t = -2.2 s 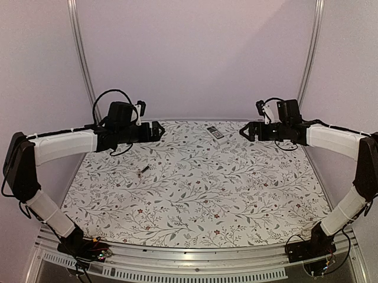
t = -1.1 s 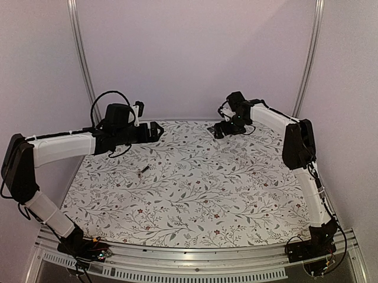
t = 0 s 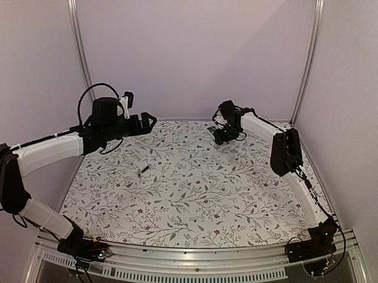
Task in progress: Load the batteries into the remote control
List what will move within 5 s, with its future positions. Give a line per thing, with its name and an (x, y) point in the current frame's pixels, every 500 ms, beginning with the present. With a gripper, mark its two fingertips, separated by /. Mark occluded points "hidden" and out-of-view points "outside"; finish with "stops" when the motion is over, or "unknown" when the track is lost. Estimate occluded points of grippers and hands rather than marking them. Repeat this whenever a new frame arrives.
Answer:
white remote control: (217, 135) (225, 152) (230, 169) (231, 179) (233, 181) (230, 180) (215, 145) (202, 117) (198, 115) (198, 114) (202, 124)
white battery cover: hidden hidden hidden hidden hidden hidden (208, 135) (204, 134) (199, 133) (200, 132) (199, 139)
robot's left gripper: (137, 123)/(155, 120) (136, 124)/(155, 121) (139, 127)/(157, 124) (141, 128)/(159, 125) (140, 130)/(158, 127) (137, 136)/(155, 133) (153, 131)/(166, 133) (187, 136)/(195, 148) (200, 131)/(206, 140) (204, 131)/(206, 136) (197, 134)/(205, 142)
robot's right gripper: (218, 142)/(228, 138) (223, 148)/(232, 145) (234, 179)/(244, 174) (234, 193)/(248, 184) (227, 188)/(241, 179) (227, 186)/(235, 180) (210, 142)/(217, 139) (200, 123)/(202, 122) (197, 120)/(196, 119) (197, 120)/(196, 118) (205, 120)/(211, 120)

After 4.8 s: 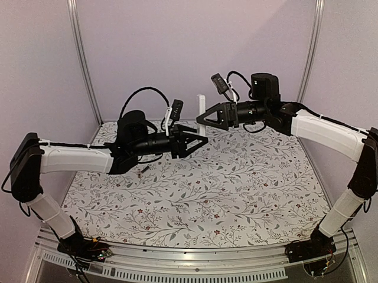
white remote control: (202, 117) (202, 131) (210, 159) (214, 165) (215, 164) (220, 144) (216, 138) stops
white battery cover: (202, 134) (196, 146) hidden hidden hidden (206, 143) (202, 136) (201, 134) stops
robot's left gripper: (203, 134)/(207, 140) (194, 142)/(203, 153) (197, 157)/(203, 171) (201, 160)/(205, 175) (200, 158)/(205, 179) (174, 133)/(191, 150) (190, 136)/(198, 140) (198, 134)/(203, 135) (197, 133)/(200, 133) (194, 131)/(198, 131) (194, 131)/(196, 131)
robot's right gripper: (198, 120)/(199, 118) (212, 131)/(222, 131) (218, 150)/(224, 150) (218, 157)/(222, 157) (219, 162)/(220, 162) (224, 142)/(226, 142) (222, 137)/(223, 137) stops

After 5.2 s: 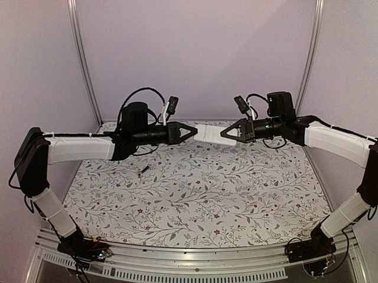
white remote control: (217, 135) (217, 136) (218, 137) (222, 140) (228, 144) (230, 149) (229, 154) (224, 163) (218, 173) (216, 182) (216, 182)
white battery cover: (200, 133) (200, 134) (199, 133) (196, 147) (192, 170) (188, 190) (185, 192) stops
robot's left gripper: (195, 131)/(196, 131) (195, 132)/(196, 132) (195, 131)/(196, 131) (192, 127)/(193, 127) (187, 163)/(188, 163) (188, 186)/(188, 186) (183, 188)/(185, 187) (172, 165)/(183, 166) (192, 162)/(196, 171) (199, 182)/(199, 185) (201, 184)/(200, 187)
robot's right gripper: (222, 134)/(222, 135) (222, 136)/(223, 137) (223, 137)/(224, 137) (228, 135)/(229, 136) (240, 140)/(242, 141) (235, 148)/(236, 149) (234, 153)/(235, 154) (230, 159)/(231, 159) (220, 174)/(220, 174) (220, 180)/(220, 179) (219, 179)/(220, 177)

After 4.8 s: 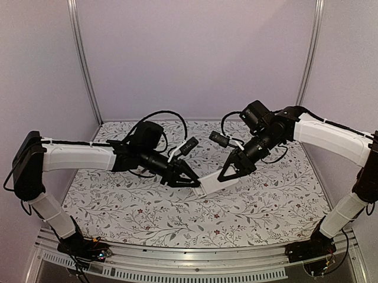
white remote control: (216, 182) (216, 182) (214, 172) (212, 175) (211, 176) (211, 176) (212, 170) (217, 161) (222, 151) stops
robot's left gripper: (200, 182)/(199, 185) (202, 186)/(201, 187) (200, 177)/(200, 179) (198, 178)/(198, 180) (198, 181)/(197, 182) (197, 181)/(197, 184) (165, 143)/(177, 154) (128, 153)/(145, 154) (143, 159)/(151, 161) (140, 167)/(145, 168) (140, 168)/(143, 169)
robot's right gripper: (220, 180)/(220, 178) (220, 179)/(220, 177) (220, 158)/(221, 155) (216, 175)/(215, 173) (214, 181)/(214, 179) (213, 181)/(213, 180) (217, 170)/(217, 170) (221, 158)/(223, 158) (224, 154)/(225, 154) stops

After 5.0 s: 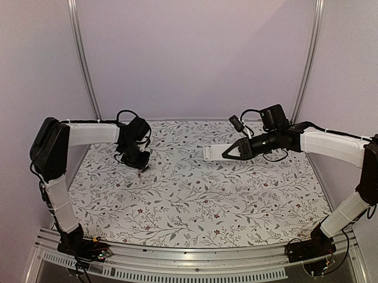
white remote control: (223, 152) (223, 152) (223, 152) (222, 151) (220, 147) (216, 144) (216, 143) stops
copper-tipped battery: (139, 174) (139, 174) (139, 174) (142, 168) (160, 140) (195, 136) (198, 136) stops
robot's left gripper: (140, 168)/(143, 169) (138, 170)/(142, 170) (137, 172)/(140, 173) (136, 173)/(137, 173) (159, 137)/(160, 137) (195, 137)/(196, 138) (199, 132)/(200, 133) (200, 133)/(201, 134) (200, 136)/(202, 137) (196, 134)/(200, 136) (192, 134)/(202, 139)
robot's right gripper: (224, 155)/(225, 155) (224, 155)/(226, 155) (224, 155)/(226, 155) (224, 155)/(225, 155) (221, 149)/(223, 149) (218, 147)/(219, 148) (216, 146)/(217, 147) stops

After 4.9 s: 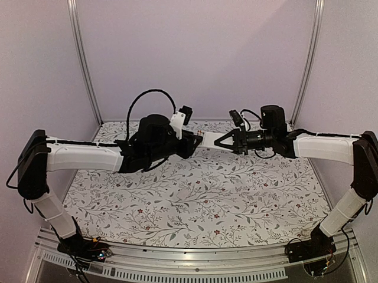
robot's left gripper: (193, 135)/(202, 139) (177, 128)/(196, 131) (179, 138)/(189, 127) (193, 139)/(198, 126) (196, 138)/(198, 125) (197, 134)/(198, 123) (198, 133)/(199, 127) (198, 133)/(198, 127) (192, 126)/(196, 119) (186, 130)/(194, 131) (190, 138)/(197, 141)

